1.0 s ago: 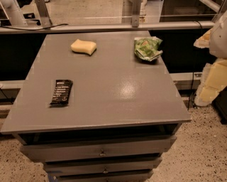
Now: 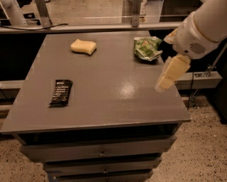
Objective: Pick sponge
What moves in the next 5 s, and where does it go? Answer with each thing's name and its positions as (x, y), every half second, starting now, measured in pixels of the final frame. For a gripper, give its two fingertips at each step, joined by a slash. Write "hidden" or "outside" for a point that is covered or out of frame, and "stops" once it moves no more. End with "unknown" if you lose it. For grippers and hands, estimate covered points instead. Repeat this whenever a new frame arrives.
robot gripper: (159, 89)/(165, 39) (131, 75)/(142, 33) (116, 70)/(131, 29) (109, 60)/(127, 28) (100, 49)/(121, 27) (91, 44)/(110, 27) (83, 44)/(101, 27) (80, 49)/(96, 31) (77, 53)/(91, 34) (78, 51)/(88, 36) (82, 45)/(84, 40)

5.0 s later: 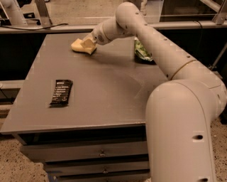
yellow sponge: (84, 46) (84, 46) (84, 46) (84, 46) (84, 46) (84, 46) (84, 46) (84, 46) (84, 46) (82, 45) (82, 40)
robot gripper: (82, 45)/(84, 40) (82, 39)/(82, 36) (81, 33)/(79, 31) (81, 38)/(80, 35) (84, 42)/(83, 39) (80, 50)/(88, 34) (78, 54)/(90, 32) (77, 56)/(90, 34) (77, 58)/(89, 36) (79, 55)/(86, 39) (82, 47)/(86, 36)

